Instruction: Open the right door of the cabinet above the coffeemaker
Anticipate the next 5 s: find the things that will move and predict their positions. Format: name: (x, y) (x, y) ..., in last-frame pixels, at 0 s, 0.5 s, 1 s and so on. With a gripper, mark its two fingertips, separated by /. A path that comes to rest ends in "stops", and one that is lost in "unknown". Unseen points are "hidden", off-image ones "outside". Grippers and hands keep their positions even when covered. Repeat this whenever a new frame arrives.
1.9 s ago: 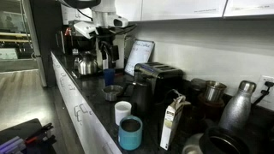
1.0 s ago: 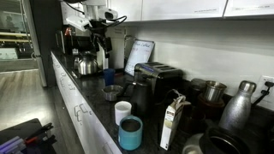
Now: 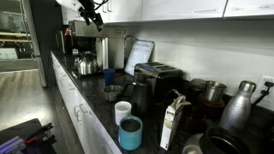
robot gripper: (99, 31)/(89, 25) (101, 31)/(90, 24) (103, 22)/(92, 17) (105, 17)/(93, 12) (104, 13)/(93, 8) (102, 4)/(91, 0) outside outside outside outside outside

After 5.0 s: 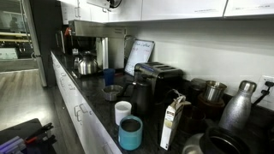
white cabinet door: (125, 10) (125, 10) (125, 10) (125, 10) (125, 10) (125, 10) (123, 10) (121, 10) (118, 10) (115, 10) (112, 9)

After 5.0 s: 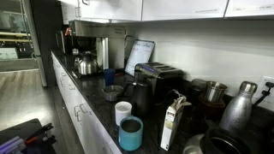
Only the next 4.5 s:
white cabinet door: (112, 9) (110, 9) (108, 9) (107, 9) (105, 9) (105, 8) (104, 8) (105, 8) (107, 7) (109, 7)

